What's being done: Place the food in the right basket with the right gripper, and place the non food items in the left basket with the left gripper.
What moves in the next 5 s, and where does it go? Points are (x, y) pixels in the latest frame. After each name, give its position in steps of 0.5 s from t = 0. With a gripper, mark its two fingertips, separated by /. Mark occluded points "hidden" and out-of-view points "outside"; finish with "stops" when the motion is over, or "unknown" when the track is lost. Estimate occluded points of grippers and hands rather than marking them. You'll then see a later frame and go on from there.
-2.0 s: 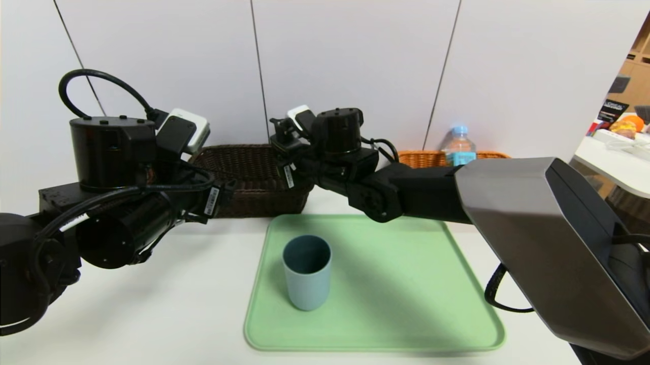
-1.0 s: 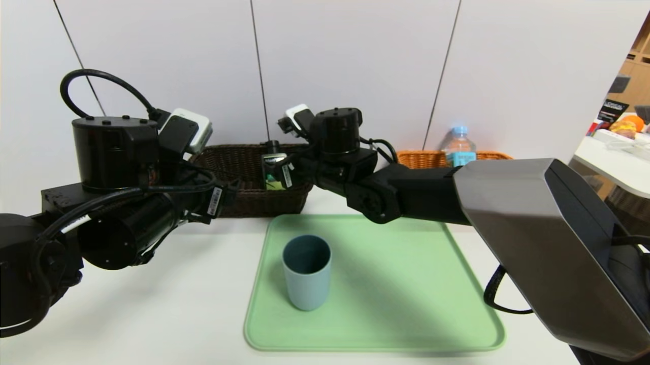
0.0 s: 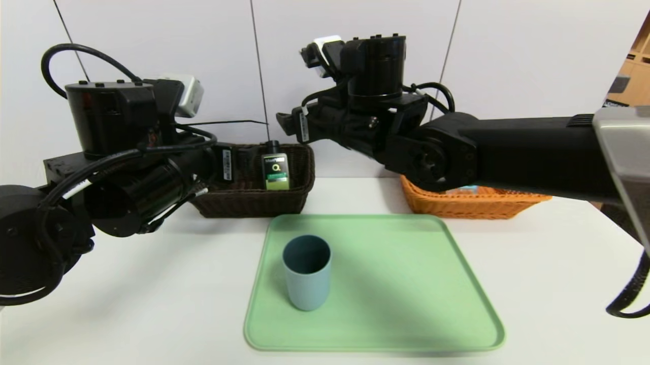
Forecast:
left gripper: (252, 151)/(248, 149) (246, 154)/(242, 152) (239, 157)/(235, 155) (240, 169)/(236, 167) (243, 182)/(238, 180) (245, 195)/(241, 193) (247, 194)/(242, 192) (248, 181)/(244, 178) (250, 178)/(241, 175) (222, 232)/(158, 212) (216, 276)/(156, 242)
right gripper: (276, 116)/(295, 113) (316, 127)/(327, 124) (355, 138)/(360, 135) (380, 150)/(384, 147) (402, 162)/(405, 159) (424, 174)/(427, 171) (427, 169)/(430, 166) (427, 165)/(430, 162) (427, 164)/(430, 161) (465, 188)/(467, 185) (503, 197)/(505, 194)

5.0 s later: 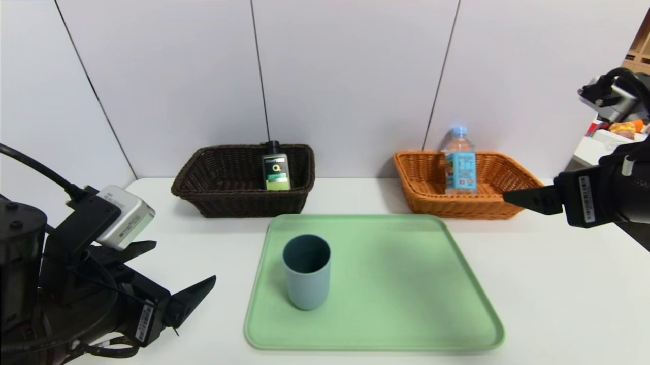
left gripper: (216, 276)/(156, 242) (247, 281)/(192, 246) (277, 287)/(228, 249) (302, 290)/(256, 251) (314, 287)/(269, 251) (325, 288)/(282, 253) (338, 283)/(293, 250) (344, 287)/(298, 252) (344, 288)/(299, 253) (342, 284)/(301, 254) (336, 272)/(301, 249)
right gripper: (503, 197)/(505, 194) (516, 194)/(518, 191) (529, 191)/(531, 188) (538, 189)/(540, 186) (539, 188)/(541, 185) (541, 191)/(543, 188) (544, 192)/(546, 189) (544, 197)/(546, 194) (544, 200)/(546, 197) stops

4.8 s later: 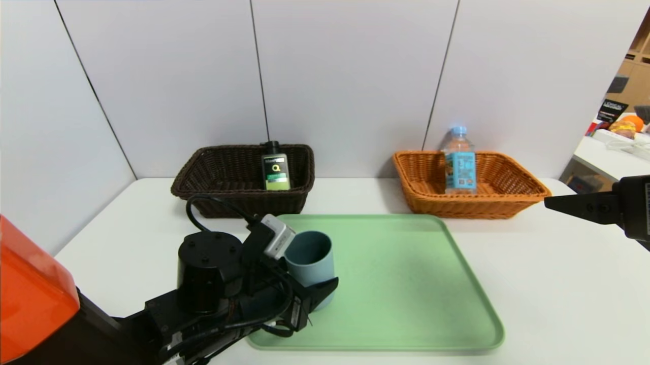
blue-grey cup: (311, 270) (304, 257) (269, 213) (233, 167) (214, 146) (220, 144) (226, 152) (230, 158) (231, 159) (231, 159) (232, 164)
left gripper: (338, 278)/(304, 254) (332, 264)/(297, 241) (299, 219)/(260, 204) (264, 173)/(221, 166) (240, 150)/(202, 146) (243, 146)/(207, 143) (246, 151)/(213, 148) (249, 156)/(216, 153) stops
right gripper: (544, 203)/(546, 200) (543, 204)/(545, 201) (535, 211)/(537, 208) (526, 219)/(527, 215) (523, 223)/(525, 219) (526, 225)/(528, 221) (525, 227)/(527, 224) (523, 229)/(525, 225) stops

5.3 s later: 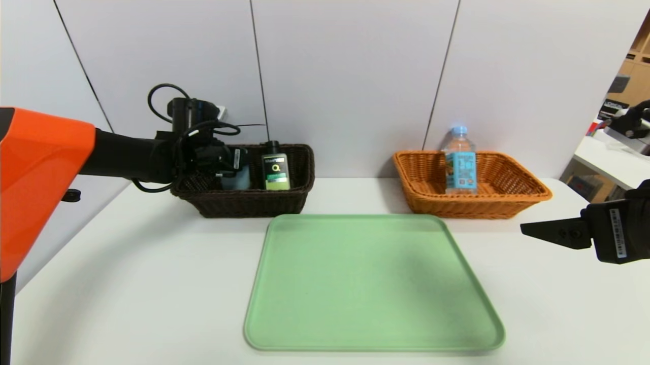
left gripper: (252, 155)/(208, 153) (250, 144)/(204, 141) (217, 142)/(165, 139) (178, 144)/(118, 141) (86, 195)/(9, 187) (25, 259)/(0, 248) (12, 358)/(0, 350) outside outside outside outside
right gripper: (520, 229)/(522, 226) (522, 227)/(524, 223) (538, 231)/(540, 227) (554, 238)/(556, 234) (569, 281)/(570, 277) (609, 303)/(610, 298) outside outside outside outside outside

